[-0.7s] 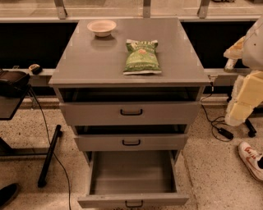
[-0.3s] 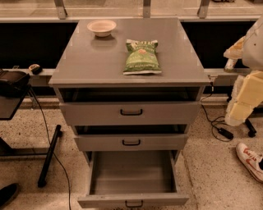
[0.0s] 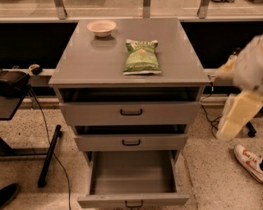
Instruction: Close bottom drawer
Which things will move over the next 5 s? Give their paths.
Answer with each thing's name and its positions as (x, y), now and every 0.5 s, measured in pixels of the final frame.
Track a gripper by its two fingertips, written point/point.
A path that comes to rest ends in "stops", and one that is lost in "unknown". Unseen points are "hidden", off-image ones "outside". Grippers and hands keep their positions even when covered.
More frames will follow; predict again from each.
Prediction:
white robot gripper with yellow fingers: (216, 73)/(222, 138) (197, 114)/(205, 181) (186, 132)/(195, 199) (180, 146)/(190, 204) (177, 172)/(190, 208) (176, 171)/(186, 208) (172, 161)/(172, 203) (167, 156)/(159, 198) (164, 161)/(157, 198) (160, 175)/(156, 197) (157, 190)/(156, 200)

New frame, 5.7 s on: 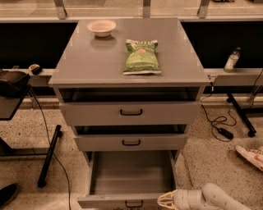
gray drawer with black handle: (133, 180) (133, 180) (133, 180) (133, 177) (133, 174) (133, 171) (133, 167) (133, 166) (133, 162) (133, 158) (133, 156)
white robot gripper with yellow fingers: (158, 200)/(158, 202) (158, 201)/(158, 203) (157, 205)/(157, 207) (154, 202)/(154, 204) (150, 200)/(150, 202) (147, 197)/(147, 199) (145, 192)/(145, 194) (143, 186)/(143, 188) (143, 181)/(143, 183) (142, 173)/(141, 174) (143, 168)/(142, 170)

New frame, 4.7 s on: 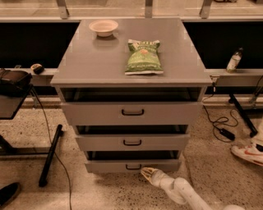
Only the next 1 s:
white robot gripper with yellow fingers: (142, 170)/(141, 171) (143, 167)/(143, 169) (145, 165)/(144, 167)

